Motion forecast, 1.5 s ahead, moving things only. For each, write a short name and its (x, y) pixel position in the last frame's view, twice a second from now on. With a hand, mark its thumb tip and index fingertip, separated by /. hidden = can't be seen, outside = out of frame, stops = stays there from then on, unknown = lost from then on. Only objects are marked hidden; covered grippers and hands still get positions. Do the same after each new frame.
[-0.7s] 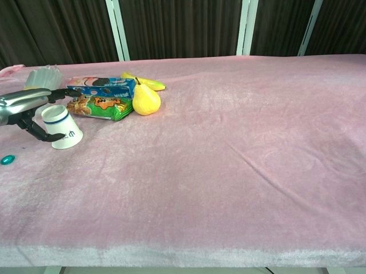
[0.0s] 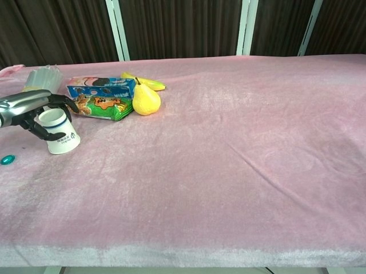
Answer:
white paper cup: (59, 131) (41, 127) (5, 142) (1, 149)
five-fingered robot hand: (65, 135)/(78, 111) (48, 129)/(55, 115) (9, 142)/(17, 127) (4, 149)/(16, 111)

